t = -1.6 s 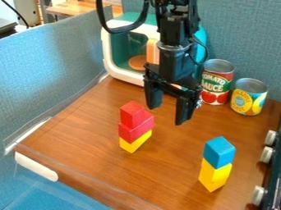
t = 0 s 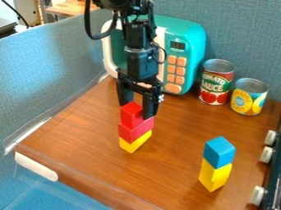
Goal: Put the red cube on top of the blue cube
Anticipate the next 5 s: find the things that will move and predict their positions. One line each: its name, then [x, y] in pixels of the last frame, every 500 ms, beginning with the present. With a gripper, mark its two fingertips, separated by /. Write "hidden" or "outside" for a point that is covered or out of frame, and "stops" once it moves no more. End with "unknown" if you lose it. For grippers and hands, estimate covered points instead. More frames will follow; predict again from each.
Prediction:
red cube: [132, 114] [156, 111] [179, 108] [203, 104] [229, 118] [234, 133] [222, 136] [220, 135] [222, 137] stops
black robot gripper: [125, 106]/[148, 117] [150, 102]/[172, 114] [174, 99]/[195, 111] [199, 96]/[219, 108] [227, 108]/[246, 123] [232, 123]/[251, 139] [221, 126]/[240, 142] [218, 124]/[236, 141] [216, 123]/[243, 143] [200, 107]/[230, 125] [176, 94]/[207, 108]

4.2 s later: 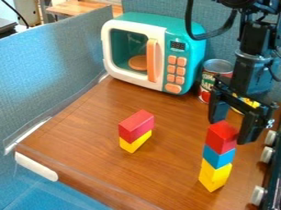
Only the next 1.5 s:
black robot gripper: [216, 122]/[244, 143] [190, 97]/[220, 113] [168, 96]/[197, 110] [155, 107]/[182, 122]

